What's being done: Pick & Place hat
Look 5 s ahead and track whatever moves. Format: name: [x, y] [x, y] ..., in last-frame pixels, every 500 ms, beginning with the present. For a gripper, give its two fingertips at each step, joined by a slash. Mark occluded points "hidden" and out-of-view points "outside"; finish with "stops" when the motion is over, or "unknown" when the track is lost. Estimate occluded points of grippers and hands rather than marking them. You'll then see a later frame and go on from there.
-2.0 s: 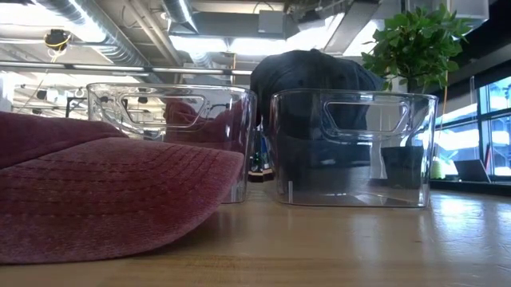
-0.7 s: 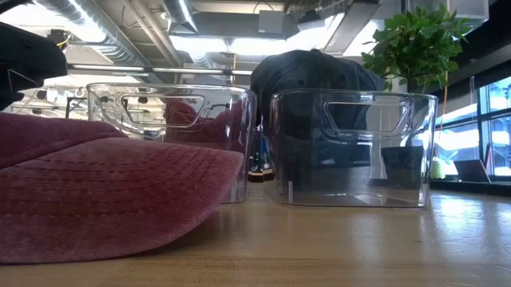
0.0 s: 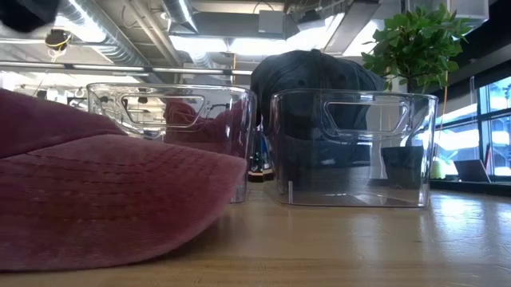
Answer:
maroon baseball cap: [96, 187] [39, 61] hidden [196, 46] [202, 83] [200, 107] [199, 127] stops
robot's left gripper: outside outside outside outside [190, 30]/[187, 28] [187, 78]/[185, 77] [196, 85]/[197, 85] [201, 87]/[203, 86] [192, 57]/[195, 53] [114, 21]/[122, 10] outside/[9, 68]

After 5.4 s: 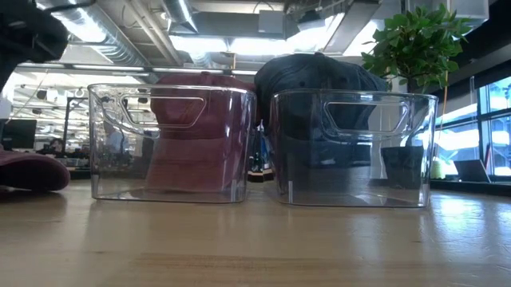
maroon baseball cap: [29, 171] [30, 171] [30, 171] [28, 168] [42, 147] [115, 89] [188, 32] hidden hidden hidden hidden

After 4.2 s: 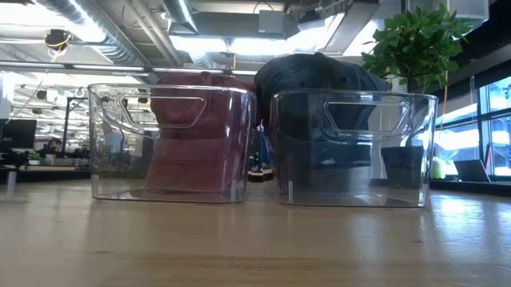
maroon baseball cap: hidden hidden hidden hidden [345, 7] [345, 3] hidden hidden [164, 5] [228, 44] [225, 45]
robot's left gripper: outside outside outside outside outside outside outside outside outside outside [189, 4]/[189, 0]

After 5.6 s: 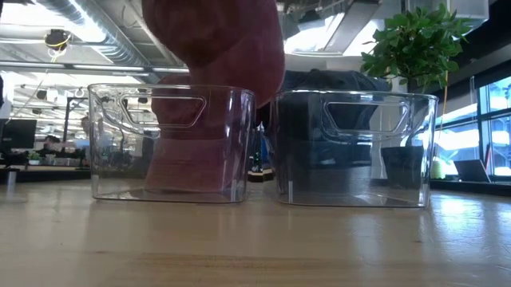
maroon baseball cap: [220, 43] [180, 60] [181, 83] [191, 104] [192, 113] [192, 117] stops
robot's left gripper: outside outside [167, 15]/[166, 12] [179, 48]/[179, 46] [183, 66]/[183, 64] [184, 59]/[183, 53] [184, 35]/[188, 29] [172, 96]/[179, 95] [152, 137]/[162, 138] [145, 158]/[153, 160] [144, 164]/[147, 166]
robot's right gripper: outside outside outside outside outside outside outside outside outside/[324, 6] [317, 2]/[321, 14] [317, 2]/[321, 14]

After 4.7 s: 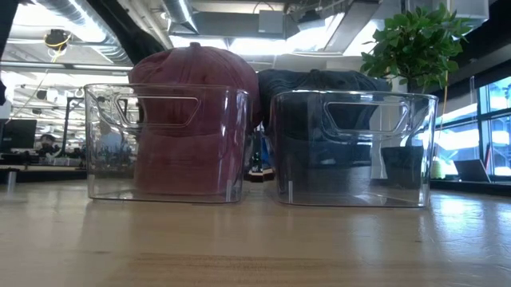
robot's left gripper: [144, 163]/[150, 166] [145, 165]/[146, 165] [138, 155]/[138, 156] [152, 103]/[152, 103] [180, 21]/[180, 21] outside outside outside outside outside outside
robot's right gripper: [317, 2]/[321, 14] [317, 2]/[321, 14] [317, 2]/[321, 14] [317, 2]/[321, 14] outside outside outside outside outside outside outside

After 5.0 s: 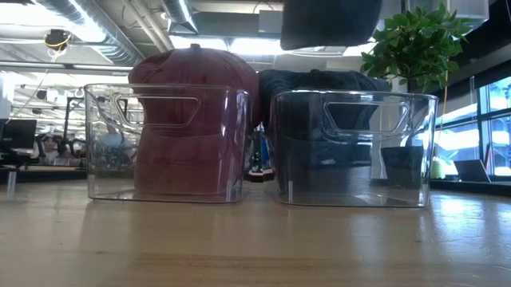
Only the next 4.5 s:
dark navy baseball cap: [330, 22] [334, 45] [333, 77] [331, 101] [328, 105] [332, 119] [335, 128] stops
robot's left gripper: outside outside outside outside outside outside outside outside [153, 16]/[149, 5] [142, 46]/[139, 36]
robot's right gripper: outside outside [318, 3]/[317, 5] [310, 46]/[309, 47] [303, 53]/[302, 54] [304, 53]/[302, 55] [322, 2]/[319, 14] outside outside/[410, 15] [434, 31]/[415, 47]

